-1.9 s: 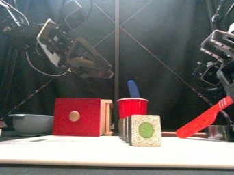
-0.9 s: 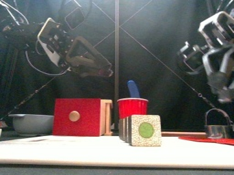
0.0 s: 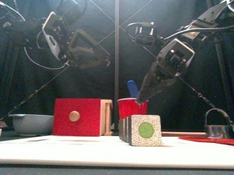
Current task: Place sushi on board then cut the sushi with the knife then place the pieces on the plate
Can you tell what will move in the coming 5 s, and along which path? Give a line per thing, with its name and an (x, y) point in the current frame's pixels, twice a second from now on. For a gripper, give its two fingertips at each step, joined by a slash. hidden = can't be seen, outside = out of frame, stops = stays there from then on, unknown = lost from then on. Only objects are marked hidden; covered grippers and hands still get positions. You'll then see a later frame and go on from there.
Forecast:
left gripper: (109, 55)/(109, 64) (108, 58)/(108, 67) (107, 61)/(107, 69) (106, 64)/(105, 73) (105, 65)/(105, 73) (105, 66)/(104, 74) (105, 66)/(104, 74) (104, 66)/(104, 75) stops
right gripper: (138, 104)/(137, 101) (135, 113)/(133, 110) (132, 121)/(130, 119) (127, 119)/(126, 117) (125, 120)/(125, 118) (127, 120)/(127, 118) (129, 121)/(128, 119) stops

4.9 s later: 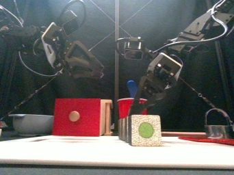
sushi piece with red centre: (129, 129) (129, 129) (158, 114) (165, 122) (170, 128) stops
sushi piece with green centre: (134, 129) (134, 129) (134, 129) (134, 129) (134, 129) (134, 129) (134, 129) (142, 123) (151, 115) (160, 107) (179, 109)
left gripper: (103, 67)/(103, 76) (103, 69)/(102, 77) (103, 70)/(102, 78) (102, 71)/(101, 79) (102, 72)/(101, 80) (103, 72)/(102, 79) (105, 71)/(103, 79) (105, 72)/(103, 79) (104, 72)/(103, 80) stops
right gripper: (129, 121)/(128, 118) (129, 128)/(128, 125) (159, 111)/(158, 109) (166, 119)/(164, 117) (172, 123)/(166, 123) (164, 101)/(160, 97) (145, 103)/(143, 101) (148, 104)/(146, 102) (155, 103)/(153, 101) (162, 102)/(160, 100) (181, 107)/(179, 105)

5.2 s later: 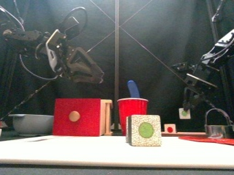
sushi piece with green centre: (184, 113) (186, 129) stops
sushi piece with red centre: (139, 130) (139, 130) (139, 130) (139, 130) (138, 130) (139, 130) (140, 129) (174, 108) (188, 111) (189, 121) (191, 126)
left gripper: (104, 73)/(102, 81) (103, 75)/(102, 82) (103, 75)/(101, 83) (106, 72)/(105, 79) (108, 70)/(106, 78) (107, 71)/(106, 78) (106, 72)/(105, 79) (106, 72)/(104, 80) (105, 73)/(104, 81) (106, 73)/(104, 80) (107, 72)/(105, 79)
right gripper: (186, 111)/(184, 109) (187, 126)/(184, 125) (172, 103)/(168, 100) (158, 101)/(155, 99) (143, 117)/(141, 114) (140, 123)/(138, 120) (140, 126)/(138, 123) (175, 105)/(173, 103) (190, 108)/(187, 106) (186, 111)/(184, 109) (181, 102)/(178, 100)

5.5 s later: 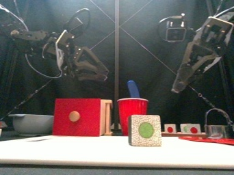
sushi piece with green centre: (145, 130) (145, 130) (144, 130) (166, 116) (196, 91) (206, 109) (205, 116) hidden hidden hidden hidden
left gripper: (108, 71)/(106, 78) (109, 71)/(107, 78) (107, 74)/(105, 81) (105, 77)/(103, 83) (103, 79)/(101, 86) (101, 82)/(99, 88) (101, 82)/(99, 89) (101, 80)/(99, 87) (101, 79)/(99, 86) (103, 74)/(101, 82) (114, 53)/(112, 61)
right gripper: (176, 93)/(172, 90) (153, 110)/(148, 107) (144, 126)/(140, 122) (164, 115)/(161, 112) (195, 90)/(193, 88) (205, 109)/(202, 107) (204, 114)/(201, 112) (197, 108)/(194, 105) (189, 101)/(187, 99) (180, 93)/(178, 91) (158, 72)/(160, 75)

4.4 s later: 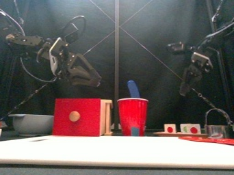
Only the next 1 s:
left gripper: (101, 77)/(99, 85) (112, 57)/(110, 65) (118, 47)/(116, 55)
right gripper: (183, 96)/(181, 93) (162, 75)/(163, 77) (149, 74)/(152, 78)

